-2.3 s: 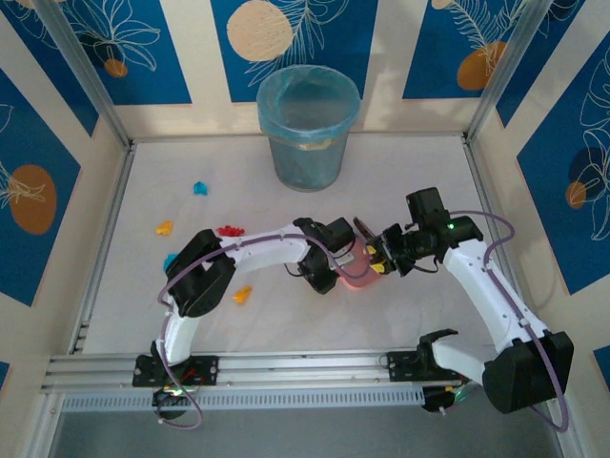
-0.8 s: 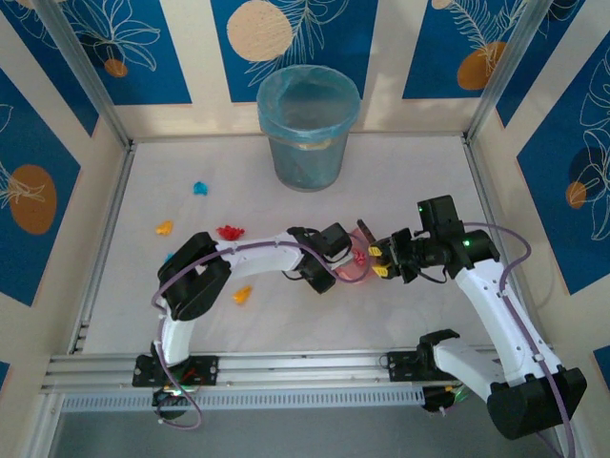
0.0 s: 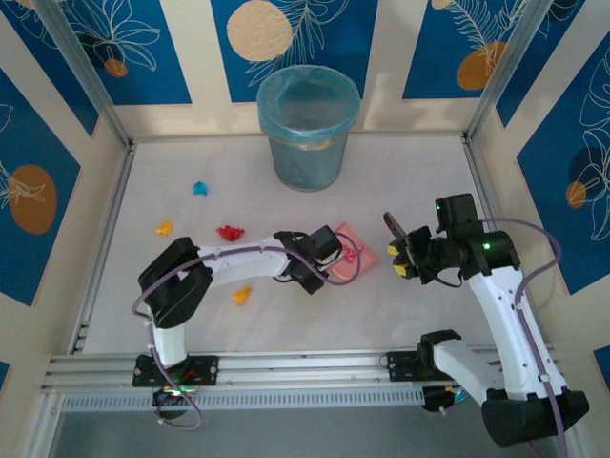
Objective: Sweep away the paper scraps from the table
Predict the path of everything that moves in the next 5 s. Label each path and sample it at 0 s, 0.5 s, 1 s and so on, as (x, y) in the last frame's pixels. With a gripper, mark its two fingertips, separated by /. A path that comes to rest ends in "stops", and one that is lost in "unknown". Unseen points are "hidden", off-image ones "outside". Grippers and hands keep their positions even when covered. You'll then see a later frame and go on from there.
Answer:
pink dustpan: (348, 254) (349, 233) (347, 170) (338, 139) (329, 109) (320, 78) (321, 70) (320, 68) (318, 59) (313, 52) (264, 80)
brown hand brush: (397, 233) (420, 238) (412, 244) (406, 249) (400, 254) (394, 260) (362, 252) (352, 249) (344, 244) (294, 227) (247, 264)
pink-red paper scrap: (350, 253) (351, 237) (348, 185) (336, 155) (324, 124) (312, 94) hidden hidden hidden hidden hidden
robot's left gripper: (312, 277)/(316, 281) (312, 262)/(317, 267) (313, 211)/(319, 214) (307, 168)/(313, 169) (318, 138)/(323, 136) (322, 119)/(325, 114) (328, 105)/(330, 99) (327, 102)/(327, 96) (326, 88)/(325, 83) (322, 97)/(322, 92) (274, 125)/(275, 121)
robot's right gripper: (391, 251)/(396, 262) (409, 258)/(412, 269) (402, 263)/(406, 274) (394, 274)/(398, 285) (389, 280)/(394, 291) (386, 281)/(391, 292) (357, 277)/(365, 286) (351, 273)/(359, 281) (346, 270)/(354, 277) (314, 260)/(324, 261) (285, 294)/(292, 286)

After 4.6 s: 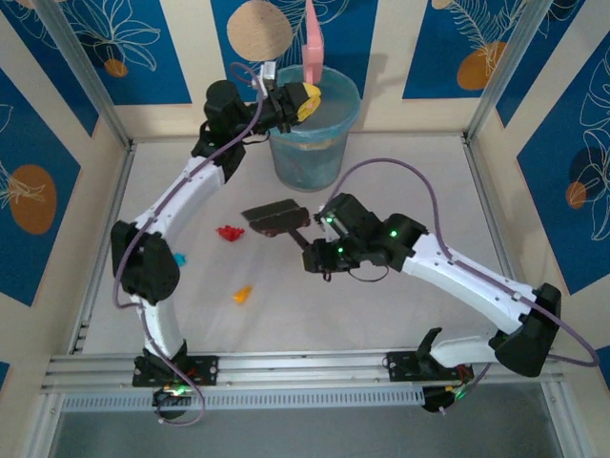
pink dustpan: (312, 51) (252, 88) (211, 128) (213, 138) (222, 143) (227, 145) (234, 148) (246, 165) (272, 202) (302, 240) (322, 260)
brown hand brush: (282, 222) (238, 274) (260, 285) (302, 256) (318, 234) (297, 271) (305, 287) (322, 243) (346, 206) (379, 187) (373, 195)
yellow paper scrap: (242, 295) (242, 295) hidden (301, 282) (305, 282) (305, 282) (307, 268) (320, 239) (343, 224) (356, 215) (356, 215)
robot's left gripper: (318, 97)/(318, 93) (262, 132)/(264, 128) (226, 171)/(229, 166) (227, 179)/(230, 175) (233, 188)/(237, 185) (239, 190)/(243, 187) (242, 191)/(247, 188) (246, 202)/(250, 200) (256, 236)/(261, 236) (273, 270)/(278, 272) (290, 286)/(294, 290)
robot's right gripper: (307, 263)/(317, 262) (284, 300)/(291, 292) (302, 311)/(308, 302) (339, 286)/(348, 280) (343, 264)/(353, 261) (328, 306)/(336, 304) (335, 310)/(344, 313) (336, 267)/(343, 274) (362, 240)/(366, 250) (382, 202)/(386, 212) (380, 209)/(386, 217)

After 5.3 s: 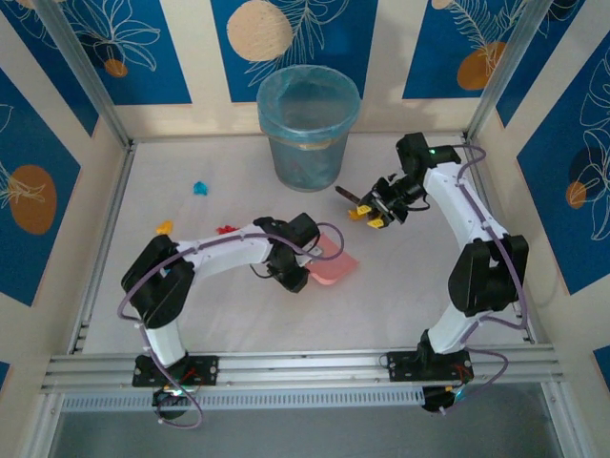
pink dustpan: (327, 261) (329, 253) (332, 245) (335, 237) (341, 210) (348, 176) (350, 135) (340, 103) (335, 82) (330, 69) (325, 66)
brown hand brush: (356, 200) (353, 203) (350, 206) (347, 209) (389, 216) (399, 230) (378, 244) (369, 247) (360, 247) (350, 246) (339, 247)
yellow paper scrap: (356, 215) (349, 221) (341, 228) (333, 235) (334, 220) (338, 193) (340, 151) (330, 119) (323, 100) (319, 86) hidden
robot's left gripper: (294, 284)/(298, 287) (293, 279)/(297, 283) (295, 275)/(300, 278) (302, 264)/(306, 267) (307, 252)/(312, 256) (318, 218)/(324, 221) (336, 185)/(342, 186) (330, 148)/(336, 147) (336, 119)/(338, 115) (332, 106)/(332, 100) (330, 102)/(329, 96)
robot's right gripper: (361, 214)/(368, 221) (342, 234)/(349, 242) (342, 247)/(348, 257) (358, 231)/(362, 242) (406, 218)/(408, 228) (393, 257)/(397, 267) (371, 274)/(378, 282) (363, 278)/(371, 285) (353, 280)/(362, 287) (345, 282)/(353, 288) (336, 281)/(346, 286)

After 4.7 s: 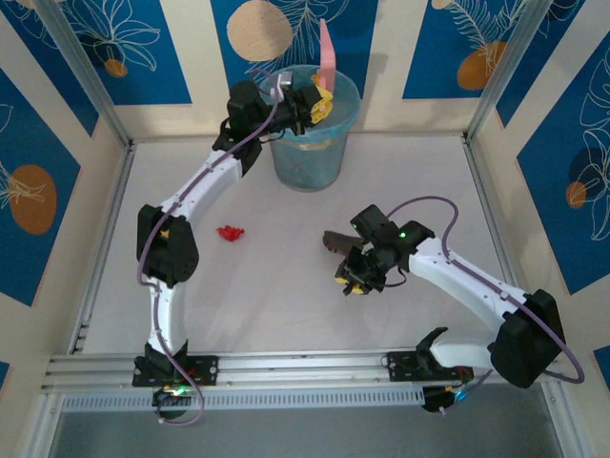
pink dustpan: (327, 64) (323, 68) (315, 67) (307, 66) (283, 76) (214, 136) (190, 165) (212, 165) (242, 160) (311, 186) (342, 221)
brown hand brush: (345, 246) (335, 248) (322, 239) (309, 229) (280, 203) (228, 223) (228, 237) (284, 239) (355, 235) (382, 208) (428, 213)
red paper scrap: (230, 233) (230, 233) (230, 233) (230, 233) (230, 233) (230, 233) hidden hidden hidden hidden (372, 238)
robot's left gripper: (330, 102)/(330, 97) (328, 105)/(328, 99) (325, 101)/(324, 95) (320, 109)/(320, 104) (285, 136)/(287, 134) (210, 190)/(216, 188) (195, 214)/(201, 212) (211, 212)/(216, 211) (240, 208)/(245, 207) (288, 232)/(292, 234) (306, 257)/(310, 260)
robot's right gripper: (340, 281)/(350, 286) (334, 281)/(343, 286) (333, 282)/(342, 287) (324, 276)/(334, 279) (299, 255)/(309, 253) (249, 260)/(258, 254) (256, 274)/(264, 268) (308, 282)/(318, 280) (349, 274)/(359, 278) (367, 241)/(374, 249) (405, 234)/(408, 244)

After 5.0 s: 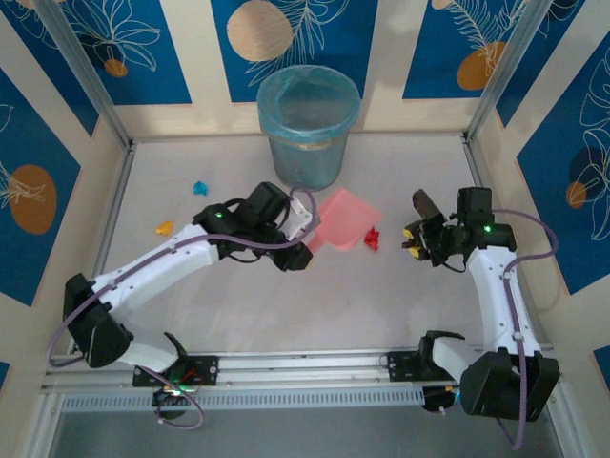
pink dustpan: (342, 221) (343, 254) (343, 276) (344, 267) (342, 261) (341, 259) (341, 258) (342, 252) (343, 239) (343, 218) (340, 193)
brown hand brush: (428, 213) (409, 219) (394, 224) (382, 225) (378, 232) (364, 238) (356, 240) (363, 236) (395, 226) (415, 220) (427, 225)
red paper scrap: (372, 238) (372, 238) (372, 238) (371, 239) (370, 242) (355, 245) (346, 245) (345, 241) (346, 231) (344, 217) (334, 205)
robot's left gripper: (306, 257)/(310, 261) (308, 287)/(312, 291) (307, 296)/(310, 300) (308, 288)/(312, 292) (307, 284)/(312, 288) (310, 282)/(314, 286) (311, 281)/(315, 285) (311, 277)/(315, 280) (310, 267)/(314, 271) (308, 252)/(313, 256) (303, 236)/(308, 240)
robot's right gripper: (405, 234)/(409, 244) (397, 244)/(402, 254) (383, 248)/(389, 257) (380, 248)/(388, 256) (377, 259)/(385, 265) (357, 268)/(363, 276) (349, 264)/(354, 275) (362, 255)/(366, 266) (386, 246)/(390, 257) (399, 249)/(404, 259) (404, 252)/(408, 262)

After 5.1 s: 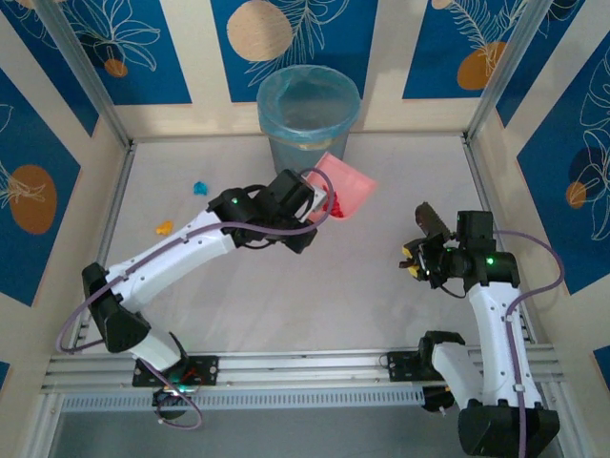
pink dustpan: (339, 188) (342, 149) (325, 107) (325, 89) (330, 76) (334, 66) (331, 63) (319, 63) (249, 90) (188, 142) (176, 167)
brown hand brush: (430, 226) (392, 233) (367, 245) (354, 247) (343, 245) (333, 245) (333, 246) (325, 239) (264, 231) (198, 246) (179, 263)
red paper scrap: (332, 202) (341, 163) (323, 117) (319, 100) (320, 91) (321, 83) hidden hidden hidden hidden hidden
robot's left gripper: (304, 230)/(309, 234) (321, 193)/(327, 195) (314, 151)/(320, 151) (327, 132)/(332, 130) (337, 114)/(340, 109) (342, 105)/(343, 99) (342, 94)/(341, 89) (333, 105)/(334, 100) (265, 132)/(268, 129) (196, 186)/(201, 182) (191, 209)/(196, 205)
robot's right gripper: (405, 251)/(409, 262) (380, 263)/(387, 271) (358, 288)/(367, 293) (341, 279)/(351, 283) (332, 279)/(343, 283) (334, 280)/(344, 283) (333, 281)/(343, 285) (332, 281)/(342, 284) (293, 280)/(303, 277) (240, 286)/(248, 278) (225, 293)/(231, 286)

